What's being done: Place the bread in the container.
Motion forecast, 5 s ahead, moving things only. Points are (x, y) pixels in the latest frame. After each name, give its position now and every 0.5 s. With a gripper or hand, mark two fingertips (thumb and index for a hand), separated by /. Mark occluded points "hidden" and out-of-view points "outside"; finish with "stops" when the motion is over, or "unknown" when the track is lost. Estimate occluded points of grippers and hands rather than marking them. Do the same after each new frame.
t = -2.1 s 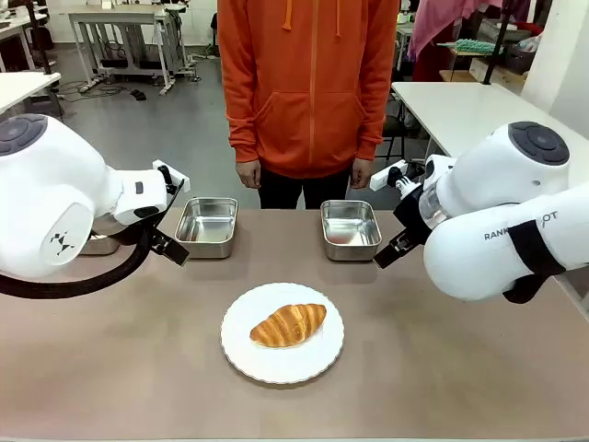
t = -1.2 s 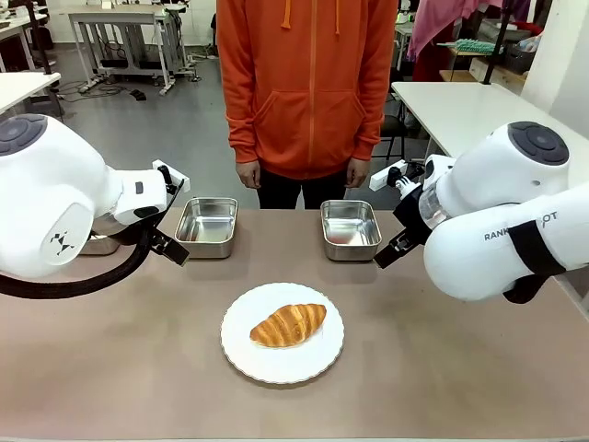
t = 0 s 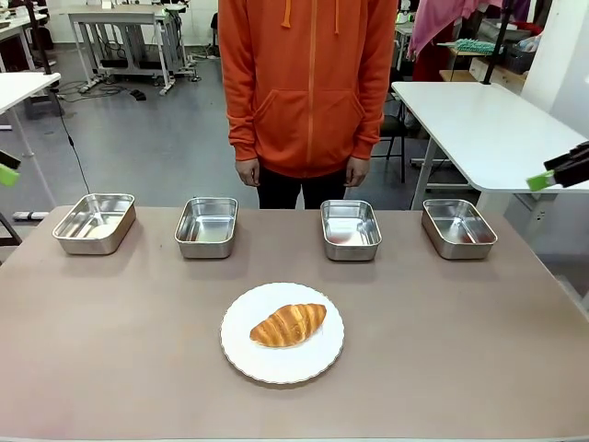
robot's left gripper: (19, 185)/(22, 169) (9, 189)/(16, 171) outside/(1, 149) outside stops
robot's right gripper: (545, 170)/(529, 184) (547, 171)/(533, 184) (565, 139)/(554, 149) (581, 126)/(572, 133) stops

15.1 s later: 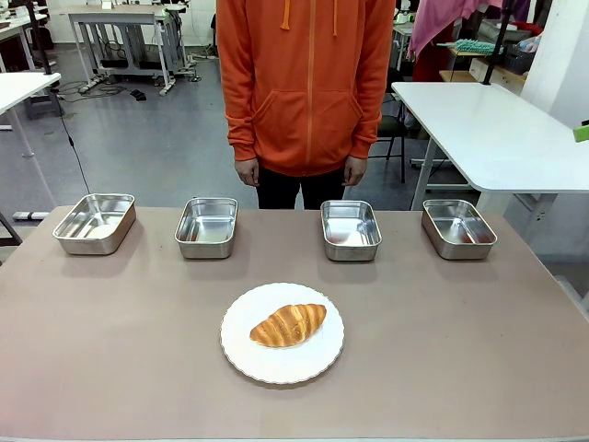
hand on the left: (256, 180)/(253, 186) (255, 180)/(253, 186) (256, 180)/(253, 185) (259, 179)/(256, 184) (262, 178)/(260, 183) (277, 178)/(274, 183) (284, 179)/(280, 185) (273, 178)/(270, 184) (256, 182)/(253, 187) stops
hand on the right: (344, 180)/(347, 186) (344, 180)/(347, 186) (344, 180)/(347, 186) (381, 186)/(395, 190) (419, 192)/(443, 193) (428, 193)/(444, 199) (428, 192)/(444, 199) (427, 192)/(443, 199) (425, 189)/(443, 199) stops
robot's right gripper: (583, 129)/(575, 135) (583, 129)/(575, 135) (583, 129)/(575, 135) (583, 129)/(575, 135) (583, 129)/(575, 135) (583, 129)/(575, 135) (583, 129)/(575, 135) (545, 121)/(542, 131) (446, 186)/(463, 206) (417, 250)/(445, 276) (406, 243)/(432, 270)

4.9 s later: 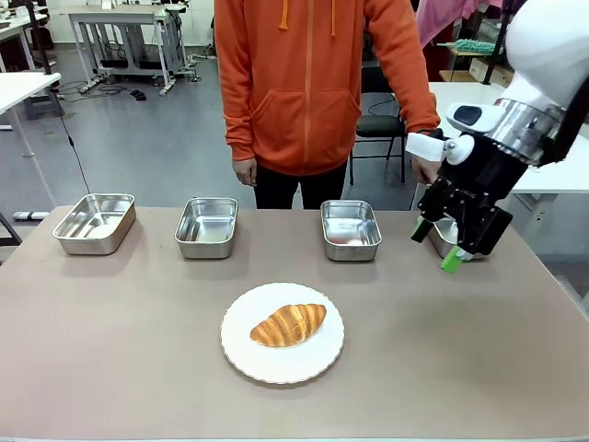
golden croissant: (289, 326) (289, 326) (289, 326) (289, 326) (289, 326) (289, 326) (289, 326) (289, 327) (289, 328) (292, 310) (308, 270)
robot's right gripper: (416, 244)/(443, 270) (328, 251)/(344, 284) (293, 280)/(310, 314) (286, 291)/(303, 326) (283, 296)/(298, 333) (283, 306)/(298, 343) (283, 312)/(298, 349) (285, 322)/(295, 348) (288, 323)/(296, 346) (287, 323)/(296, 345) (311, 253)/(312, 275)

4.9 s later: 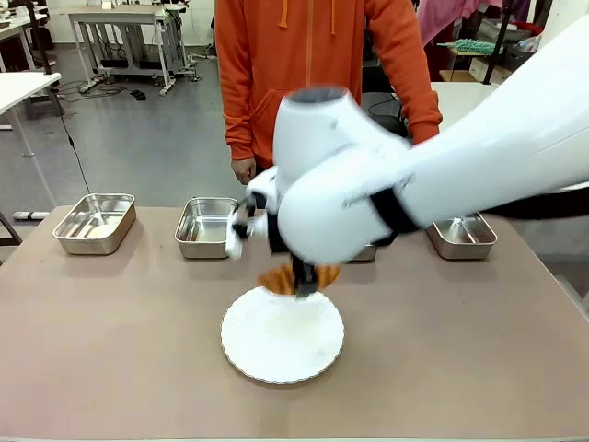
golden croissant: (298, 276) (349, 244) (401, 211) (452, 179) (477, 173) (466, 191) (463, 214) (457, 222) (451, 229) stops
hand on the right: (425, 187)/(444, 199) (425, 186)/(444, 199) (425, 185)/(444, 199) (424, 184)/(444, 199) (424, 183)/(444, 199) (424, 183)/(443, 199) (424, 183)/(443, 199) (424, 183)/(442, 199) (424, 183)/(442, 199) (424, 183)/(442, 199) (411, 184)/(434, 190)
robot's right gripper: (297, 275)/(300, 298) (386, 187)/(379, 207) (455, 178)/(432, 186) (454, 180)/(431, 187) (484, 177)/(460, 176) (470, 193)/(447, 190) (469, 219)/(447, 217) (479, 216)/(441, 214) stops

